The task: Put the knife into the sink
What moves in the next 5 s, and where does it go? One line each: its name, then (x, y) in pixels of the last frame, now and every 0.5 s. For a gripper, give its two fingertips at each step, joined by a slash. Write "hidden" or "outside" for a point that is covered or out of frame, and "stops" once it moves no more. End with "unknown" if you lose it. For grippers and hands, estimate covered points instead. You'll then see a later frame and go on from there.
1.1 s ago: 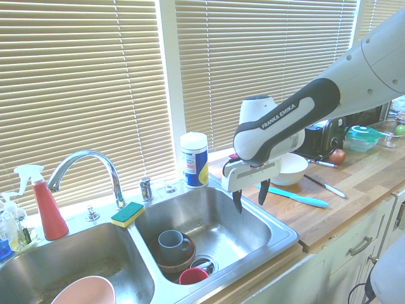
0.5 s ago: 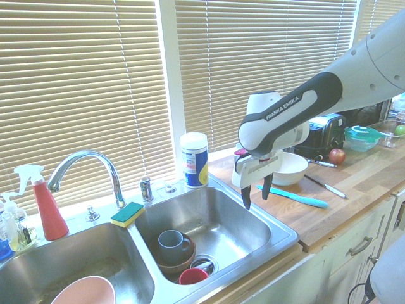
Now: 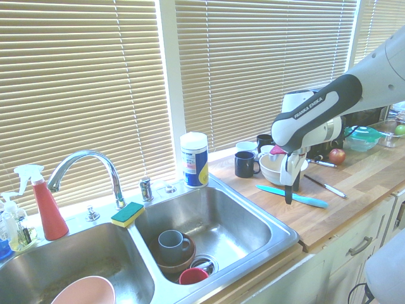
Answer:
light blue knife: (292, 196) (292, 196) (292, 196) (292, 196) (292, 197) (291, 198) (289, 195) (287, 188) (270, 173) (242, 180) (223, 216)
robot gripper: (289, 204)/(296, 191) (290, 205)/(298, 193) (292, 207)/(300, 195) (294, 208)/(301, 196) (294, 206)/(300, 197) (296, 204)/(299, 199) (295, 200)/(297, 196) (292, 192)/(295, 189) (273, 178)/(278, 174) (242, 185)/(249, 181) (221, 221)/(228, 218)

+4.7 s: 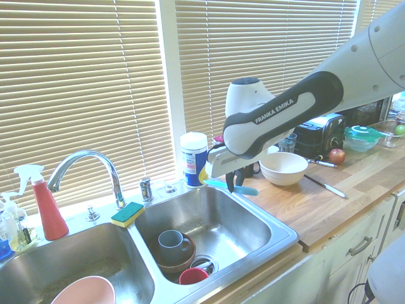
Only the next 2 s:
light blue knife: (231, 187) (219, 231) (216, 242) (214, 250) (213, 257)
robot gripper: (231, 193)/(238, 189) (217, 236)/(223, 232) (215, 247)/(221, 243) (214, 255)/(220, 251) (213, 261)/(220, 257)

